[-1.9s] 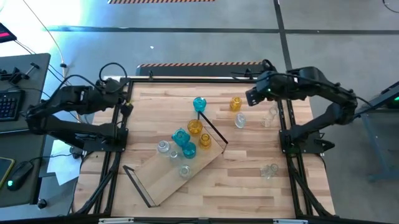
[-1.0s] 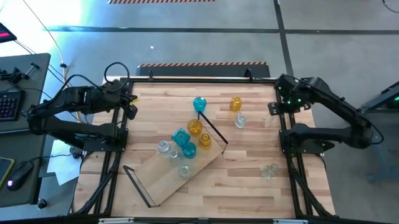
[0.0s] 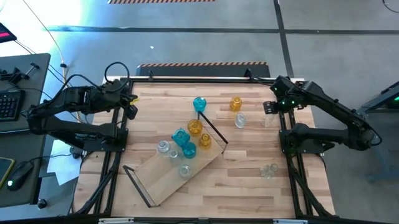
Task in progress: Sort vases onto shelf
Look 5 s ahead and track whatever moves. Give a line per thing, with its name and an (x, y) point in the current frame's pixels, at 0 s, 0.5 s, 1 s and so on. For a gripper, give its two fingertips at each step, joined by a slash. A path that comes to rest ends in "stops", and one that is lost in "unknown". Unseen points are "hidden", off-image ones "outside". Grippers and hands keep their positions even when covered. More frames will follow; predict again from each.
clear glass vase: (269, 116) (269, 116) (269, 116) (269, 116) (269, 116) (269, 116) (268, 117) (268, 116) (268, 115) (265, 111) (259, 103)
robot's right gripper: (272, 111)/(279, 110) (275, 109)/(282, 109) (274, 108)/(281, 108) (273, 109)/(280, 108) (275, 110)/(278, 110) (276, 111)/(276, 111) (272, 111)/(275, 110) (267, 120)/(272, 119) (268, 117)/(270, 116) (267, 119)/(267, 119) (269, 102)/(269, 102)

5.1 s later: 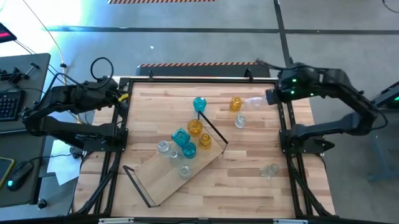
clear glass vase: (258, 101) (219, 124) (180, 147) (166, 162) (167, 173) (169, 184) (167, 180) stops
robot's left gripper: (132, 93)/(132, 93) (132, 93)/(132, 93) (131, 94)/(131, 94) (135, 111)/(135, 111) (144, 117)/(144, 117) (148, 140)/(148, 140) (143, 177)/(143, 177) (153, 187)/(153, 187) (157, 188)/(157, 188) (159, 187)/(159, 187) (161, 187)/(161, 187)
robot's right gripper: (266, 98)/(266, 98) (223, 98)/(223, 98) (177, 137)/(177, 137) (177, 162)/(177, 161) (177, 174)/(177, 174) (175, 176)/(175, 176) (173, 172)/(173, 172) (174, 172)/(174, 171) (176, 169)/(176, 169) (176, 172)/(176, 171) (178, 173)/(178, 173)

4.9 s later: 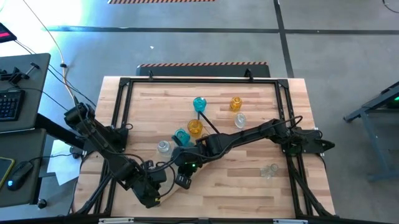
clear glass vase: (166, 179) (166, 179) (165, 179) (165, 178) (165, 178) (164, 178) (160, 178) (157, 180) (162, 179) (166, 177) (167, 176)
robot's left gripper: (160, 187)/(160, 187) (163, 186)/(163, 186) (164, 188)/(164, 188) (164, 187)/(164, 187) (165, 186)/(165, 186) (164, 187)/(164, 187) (157, 183)/(157, 183) (152, 189)/(152, 189) (165, 190)/(165, 190) (177, 191)/(177, 191) (174, 190)/(174, 190)
robot's right gripper: (177, 173)/(177, 173) (178, 176)/(178, 175) (176, 175)/(176, 175) (175, 176)/(176, 175) (173, 179)/(174, 176) (169, 178)/(170, 175) (164, 175)/(165, 172) (160, 173)/(161, 170) (160, 145)/(161, 141) (169, 122)/(171, 119) (171, 120)/(173, 117)

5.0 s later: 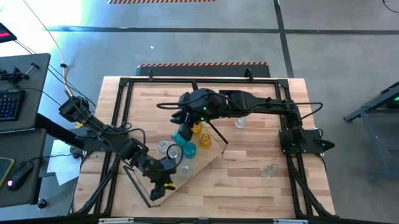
clear glass vase: (167, 176) (166, 174) (160, 170) (162, 167) (164, 163) (164, 160) (165, 161) (164, 161) (161, 161) hidden hidden
robot's left gripper: (174, 190)/(174, 190) (171, 188)/(171, 188) (165, 182)/(165, 182) (169, 183)/(169, 183) (173, 173)/(173, 173) (169, 169)/(169, 169) (170, 172)/(170, 172) (166, 171)/(166, 171) (163, 170)/(163, 170) (160, 168)/(160, 168) (159, 165)/(159, 165)
robot's right gripper: (171, 120)/(173, 117) (173, 121)/(174, 117) (175, 122)/(176, 119) (175, 122)/(177, 119) (177, 123)/(178, 120) (178, 123)/(179, 120) (178, 123)/(179, 120) (178, 123)/(179, 120) (180, 124)/(181, 121) (183, 125)/(184, 122) (184, 125)/(185, 122)

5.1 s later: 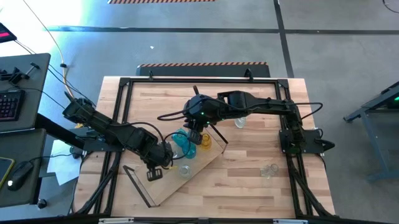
robot's left gripper: (158, 164)/(158, 164) (156, 163)/(156, 163) (161, 165)/(161, 165) (159, 127)/(159, 127) (128, 88)/(128, 88) (125, 104)/(125, 104) (133, 117)/(133, 117) (133, 119)/(133, 119) (133, 119)/(133, 119) (133, 119)/(133, 119) (133, 116)/(133, 116)
robot's right gripper: (184, 125)/(185, 122) (185, 126)/(186, 122) (185, 126)/(186, 122) (190, 122)/(191, 118) (207, 97)/(209, 94) (207, 85)/(209, 83) (187, 82)/(188, 80) (165, 114)/(163, 110) (173, 93)/(174, 90) (247, 53)/(248, 50) (248, 95)/(250, 93)

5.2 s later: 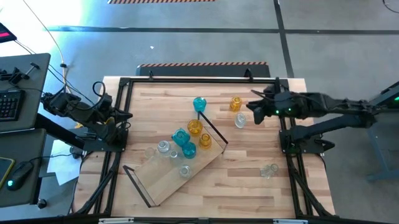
robot's left gripper: (133, 116)/(133, 116) (133, 116)/(133, 116) (133, 115)/(133, 115) (133, 116)/(133, 116) (133, 116)/(133, 116) (133, 118)/(133, 118) (133, 121)/(133, 121) (133, 124)/(133, 124) stops
robot's right gripper: (246, 104)/(248, 103) (243, 116)/(245, 115) (242, 118)/(245, 117) (239, 126)/(241, 125) (214, 140)/(217, 139) (193, 172)/(195, 171) (191, 171)/(191, 171) (194, 171)/(194, 171) (194, 173)/(194, 173) (188, 173)/(188, 173) (190, 171)/(190, 171)

